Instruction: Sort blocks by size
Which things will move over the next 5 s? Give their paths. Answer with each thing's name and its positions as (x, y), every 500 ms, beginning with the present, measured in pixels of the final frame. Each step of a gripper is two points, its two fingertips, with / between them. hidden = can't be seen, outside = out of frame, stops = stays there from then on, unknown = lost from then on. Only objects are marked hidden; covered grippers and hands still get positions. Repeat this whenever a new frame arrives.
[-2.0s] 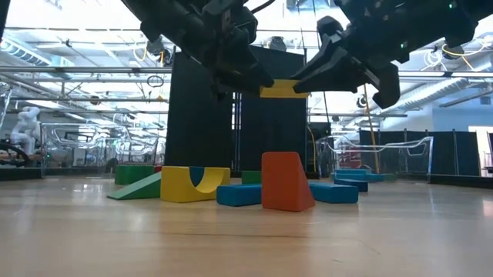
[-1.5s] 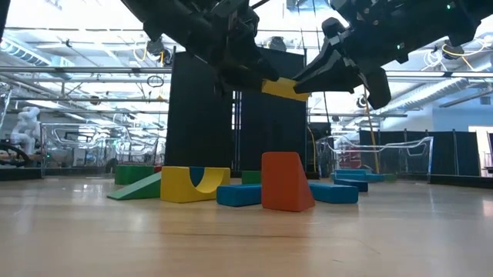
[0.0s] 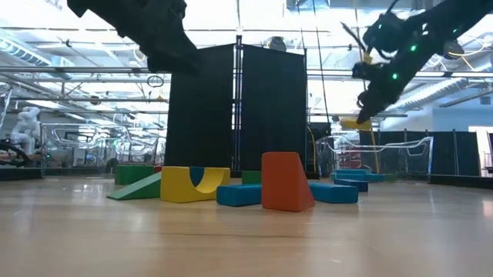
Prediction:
yellow rectangular block: (356, 124) (357, 149) (357, 158) (360, 163) (363, 168) stops
robot's left gripper: (202, 68)/(207, 57) (197, 77)/(203, 69) (199, 83)/(206, 76) (204, 95)/(211, 90) (215, 96)/(220, 91) (251, 100)/(249, 96) (288, 120)/(278, 117) (311, 141)/(294, 141) (319, 164)/(299, 166) (316, 176)/(294, 178) (310, 179)/(298, 180)
robot's right gripper: (359, 121)/(360, 120) (359, 146)/(361, 145) (357, 153)/(359, 152) (356, 152)/(360, 151) (353, 121)/(357, 121) (355, 105)/(359, 107) (351, 81)/(353, 87) (349, 62)/(350, 69) (346, 73)/(347, 80) (339, 74)/(341, 81) (345, 76)/(347, 83)

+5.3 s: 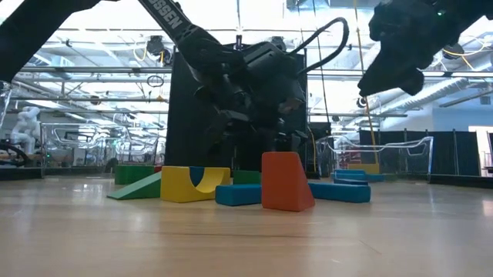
long blue block: (333, 192) (324, 153) (321, 130) (322, 124) (327, 114) (328, 113) (328, 112) (329, 114) (331, 117) (334, 114) (338, 109)
robot's left gripper: (307, 178)/(296, 178) (304, 146)/(297, 142) (300, 131)/(296, 121) (303, 124)/(300, 112) (307, 117)/(303, 104) (306, 117)/(301, 103) (303, 106)/(298, 91) (299, 105)/(294, 90) (305, 113)/(302, 101) (281, 82)/(280, 72) (234, 80)/(233, 71)
robot's right gripper: (360, 88)/(362, 94) (370, 98)/(370, 103) (363, 100)/(361, 102) (357, 113)/(351, 107) (344, 113)/(339, 102) (340, 106)/(339, 103) (339, 103)/(338, 100) (340, 106)/(340, 103) (343, 107)/(342, 104) (346, 118)/(345, 115) (344, 94)/(344, 93)

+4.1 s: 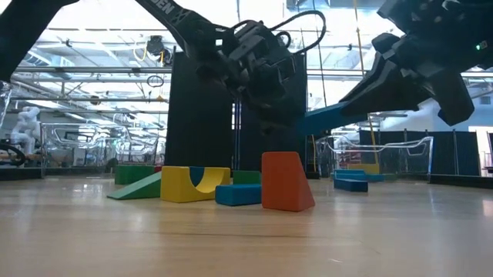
long blue block: (331, 118) (335, 113) (339, 108) (343, 103) (356, 116) (371, 130) (381, 148) (388, 170) (389, 174) stops
robot's left gripper: (304, 115)/(302, 103) (272, 77)/(271, 68) (227, 86)/(226, 79) (208, 113)/(210, 111) (207, 113)/(210, 111) (207, 113)/(210, 111) (209, 111)/(212, 109) (209, 112)/(211, 109) (205, 116)/(206, 114) (216, 103)/(214, 101) (217, 101)/(215, 100)
robot's right gripper: (344, 109)/(343, 105) (346, 117)/(345, 114) (343, 92)/(344, 90) (347, 96)/(349, 95) (360, 110)/(363, 109) (373, 122)/(376, 121) (378, 138)/(382, 137) (373, 144)/(381, 142) (364, 133)/(372, 132) (352, 108)/(356, 108) (345, 107)/(347, 108)

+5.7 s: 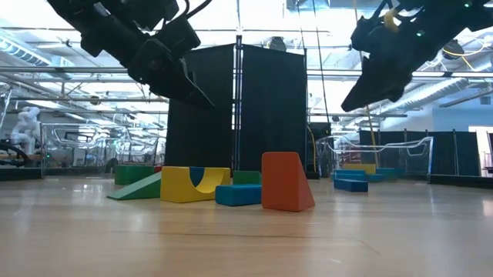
dark blue flat block: (351, 185) (351, 185) (351, 185) (351, 185) (351, 185) (351, 185) (351, 185) (351, 185) (351, 185) (351, 185) (327, 185)
robot's left gripper: (217, 101)/(214, 99) (215, 103)/(213, 101) (214, 105)/(212, 102) (208, 113)/(207, 111) (208, 113)/(207, 111) (209, 112)/(209, 111) (223, 102)/(224, 100) (270, 128)/(273, 130) (283, 128)/(288, 133) (280, 132)/(285, 137) (278, 135)/(282, 140)
robot's right gripper: (344, 107)/(345, 109) (362, 140)/(364, 142) (366, 154)/(368, 155) (374, 142)/(376, 144) (398, 139)/(399, 142) (394, 125)/(395, 129) (391, 112)/(392, 116) (435, 142)/(437, 142) (396, 173)/(396, 173) (361, 170)/(361, 170) (340, 186)/(340, 186)

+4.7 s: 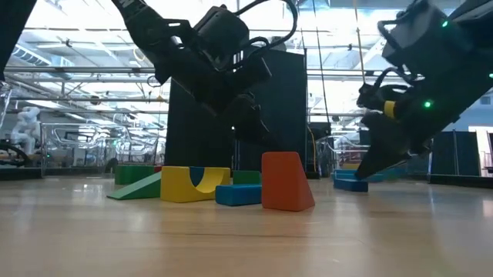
dark blue flat block: (351, 185) (312, 185) (295, 183) (295, 183) (295, 183) (296, 178) (301, 156) (306, 134) (311, 122) (312, 118) (316, 114)
robot's left gripper: (278, 135)/(282, 141) (277, 135)/(282, 141) (277, 141)/(282, 144) (282, 166)/(291, 170) (283, 173)/(290, 176) (284, 172)/(287, 172) (285, 138)/(287, 134) (292, 128)/(293, 122) (296, 115)/(296, 107) (295, 114)/(294, 104) (292, 117)/(291, 100)
robot's right gripper: (357, 176)/(357, 176) (325, 187)/(325, 187) (301, 175)/(301, 175) (312, 146)/(312, 146) (316, 150)/(316, 150) (329, 146)/(330, 145) (339, 130)/(339, 127) (339, 131)/(334, 111) (329, 128)/(324, 113) (324, 121)/(322, 115) (324, 120)/(323, 116)

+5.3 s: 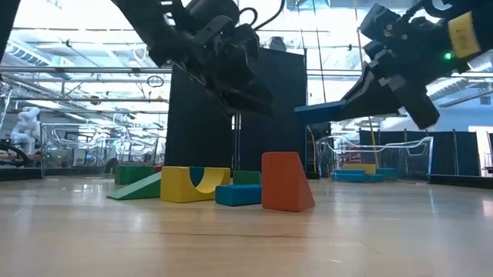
dark blue flat block: (321, 112) (344, 101) (355, 116) (357, 139) (365, 163) hidden hidden hidden hidden hidden hidden
dark red block: (167, 175) (167, 175) (167, 175) (167, 175) (167, 175) (167, 175) (167, 175) (167, 175) (163, 175) (157, 175) (155, 175)
robot's left gripper: (274, 104)/(273, 90) (262, 103)/(262, 94) (243, 121)/(246, 119) (228, 128)/(232, 129) (227, 127)/(231, 129) (226, 132)/(228, 134) (214, 132)/(216, 133) (215, 134)/(227, 129) (209, 177)/(229, 169) (208, 184)/(227, 177) (222, 176)/(229, 173)
robot's right gripper: (335, 114)/(335, 111) (354, 101)/(355, 100) (361, 113)/(363, 112) (359, 136)/(362, 135) (365, 156)/(369, 154) (356, 136)/(362, 135) (351, 97)/(354, 99) (344, 80)/(347, 83) (345, 73)/(346, 76) stops

